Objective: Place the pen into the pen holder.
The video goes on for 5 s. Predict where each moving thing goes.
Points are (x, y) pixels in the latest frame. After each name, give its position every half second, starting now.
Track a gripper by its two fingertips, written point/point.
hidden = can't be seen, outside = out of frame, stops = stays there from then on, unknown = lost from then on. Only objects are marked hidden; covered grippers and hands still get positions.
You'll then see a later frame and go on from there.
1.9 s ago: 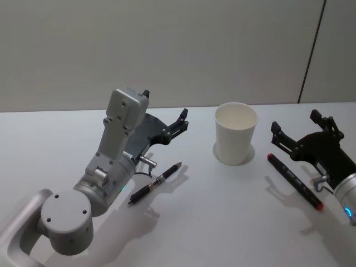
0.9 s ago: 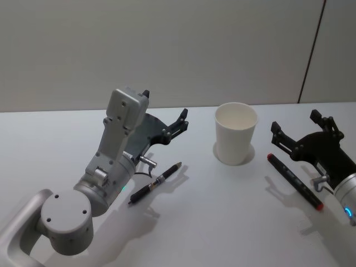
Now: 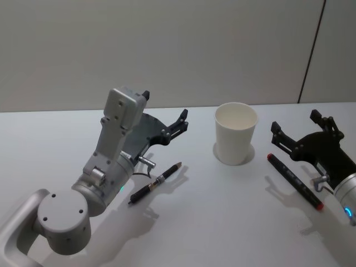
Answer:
robot's left gripper: (148, 94)/(183, 113) (147, 100)/(182, 119) (150, 110)/(183, 131) (148, 124)/(179, 145) (139, 139)/(170, 156) (137, 153)/(166, 171) (141, 163)/(168, 182) (139, 172)/(165, 190) (137, 174)/(163, 191) (137, 176)/(163, 193) (140, 179)/(166, 196)

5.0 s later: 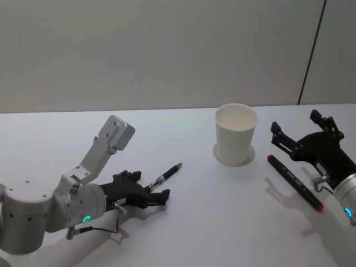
black and silver ballpoint pen: (155, 183) (155, 183) (155, 183) (155, 183) (155, 183) (155, 183) (155, 183) (155, 183) (157, 184) (158, 182) (154, 175)
robot's left gripper: (140, 179)/(166, 196) (144, 180)/(170, 198) (144, 180)/(171, 199) (143, 180)/(170, 199) (141, 179)/(168, 197) (142, 179)/(166, 195) (142, 179)/(165, 194) (144, 180)/(164, 193) (153, 185)/(163, 192) (154, 187)/(159, 190) (149, 176)/(153, 179)

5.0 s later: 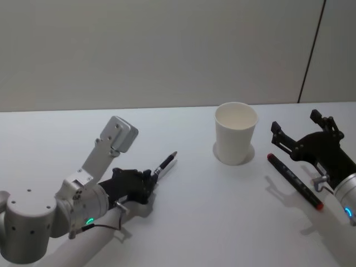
black and silver ballpoint pen: (154, 175) (148, 153) (153, 134) (169, 126) (198, 135) (216, 140) (221, 141) stops
robot's left gripper: (149, 176)/(153, 179) (144, 153)/(149, 156) (145, 131)/(150, 134) (165, 122)/(170, 126) (197, 133)/(201, 138) (213, 139)/(217, 144) (218, 140)/(221, 145) stops
robot's right gripper: (274, 123)/(311, 111) (274, 123)/(311, 111) (274, 123)/(311, 111) (274, 123)/(311, 111) (274, 123)/(311, 111) (274, 123)/(311, 111) (272, 124)/(310, 112) (271, 125)/(305, 115) (276, 132)/(304, 126) (272, 132)/(292, 131) (258, 130)/(275, 131)

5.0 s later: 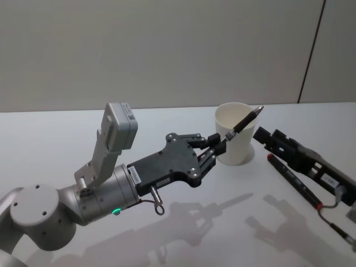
black and silver ballpoint pen: (224, 141) (224, 141) (224, 141) (224, 141) (224, 141) (225, 140) (228, 139) (230, 139) (233, 135) (247, 120) (263, 95)
robot's left gripper: (220, 140)/(223, 145) (220, 140)/(223, 145) (220, 140)/(223, 145) (220, 140)/(223, 145) (220, 140)/(223, 145) (220, 140)/(223, 145) (220, 140)/(223, 145) (217, 133)/(231, 151) (212, 126)/(236, 159) stops
robot's right gripper: (258, 130)/(275, 131) (240, 125)/(258, 126) (227, 119)/(247, 119) (216, 117)/(236, 119) (212, 118)/(228, 119) (217, 119)/(222, 119) (218, 120)/(221, 120) (218, 119)/(222, 120) (219, 119)/(223, 119) (236, 102)/(240, 102) (256, 70)/(261, 69)

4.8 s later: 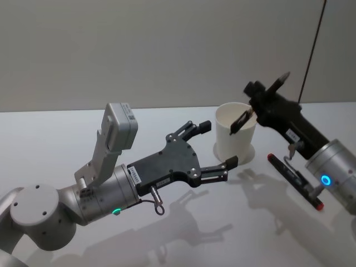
black and silver ballpoint pen: (260, 103) (267, 82) (259, 84) (247, 93) (243, 100) hidden hidden hidden (236, 140) stops
robot's left gripper: (211, 126)/(236, 160) (211, 126)/(236, 160) (211, 126)/(236, 160) (211, 126)/(236, 160) (211, 126)/(236, 160) (211, 126)/(236, 160) (211, 126)/(236, 160) (211, 126)/(236, 160) (210, 124)/(235, 158) (195, 114)/(224, 143) (177, 105)/(209, 129)
robot's right gripper: (249, 84)/(254, 83) (258, 60)/(264, 58) (246, 65)/(252, 62) (235, 78)/(241, 75) (230, 85)/(235, 82) (220, 90)/(238, 81) (213, 93)/(246, 77) (224, 78)/(259, 64) (232, 78)/(267, 64) (252, 99)/(289, 86) (270, 119)/(308, 107)

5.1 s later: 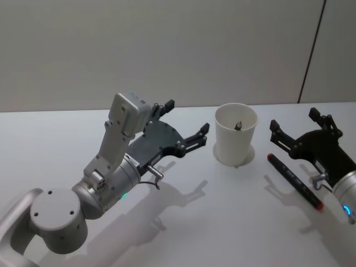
robot's left gripper: (173, 103)/(205, 126) (153, 96)/(188, 115) (148, 94)/(184, 112) stops
robot's right gripper: (272, 121)/(310, 109) (274, 123)/(312, 111) (274, 123)/(311, 112) (278, 124)/(316, 112) (290, 126)/(329, 115) (302, 132)/(341, 122) (305, 140)/(344, 132) (301, 154)/(338, 146) (295, 162)/(331, 152) (284, 168)/(319, 156) (277, 173)/(310, 161)

